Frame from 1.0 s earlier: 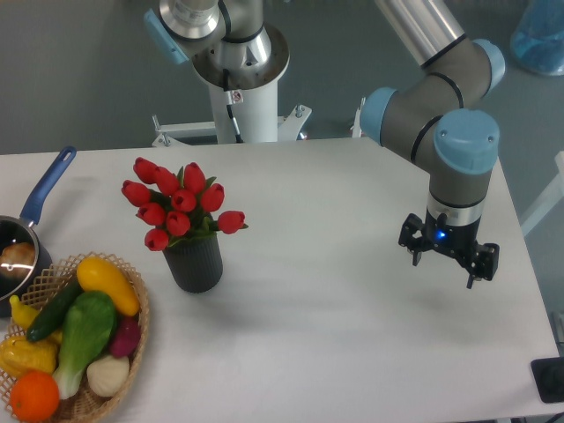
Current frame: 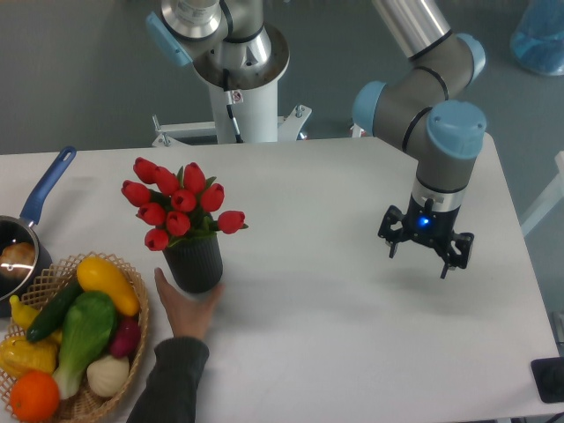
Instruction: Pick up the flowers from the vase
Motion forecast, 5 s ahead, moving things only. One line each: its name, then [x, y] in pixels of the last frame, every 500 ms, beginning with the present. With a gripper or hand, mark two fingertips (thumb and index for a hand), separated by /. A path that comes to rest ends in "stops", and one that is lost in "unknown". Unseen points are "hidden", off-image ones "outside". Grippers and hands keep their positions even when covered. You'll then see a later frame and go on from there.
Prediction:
red tulip bouquet: [182, 209] [224, 248] [256, 265] [256, 265] [256, 265] [256, 265] [256, 265] [247, 262] [250, 258] [264, 252] [266, 221]
dark ribbed vase: [192, 253] [232, 288] [254, 297] [254, 297] [254, 297] [254, 297] [254, 297] [252, 296] [251, 294] stops
human hand: [221, 285]/[158, 269] [253, 314]/[199, 293] [260, 354]/[215, 319] outside outside outside outside outside outside outside outside
gripper: [440, 273]/[393, 254] [451, 269]/[402, 251] [443, 271]/[396, 252] [393, 291]/[346, 270] [368, 298]/[319, 269] [331, 271]/[285, 240] [290, 272]/[248, 237] [267, 284]/[231, 247] [254, 268]/[254, 268] [270, 261]/[270, 261] [261, 234]/[261, 234]

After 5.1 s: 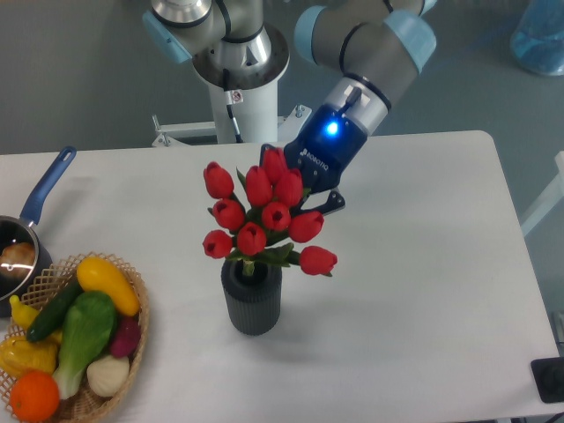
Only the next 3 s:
red tulip bouquet: [266, 218] [299, 181] [376, 170] [426, 183] [441, 226] [456, 268] [457, 269]
gripper: [261, 231]/[261, 231] [281, 206]/[281, 206] [365, 170]/[365, 170] [405, 217]/[405, 217] [441, 242]/[441, 242] [453, 253]/[453, 253] [461, 238]/[461, 238]

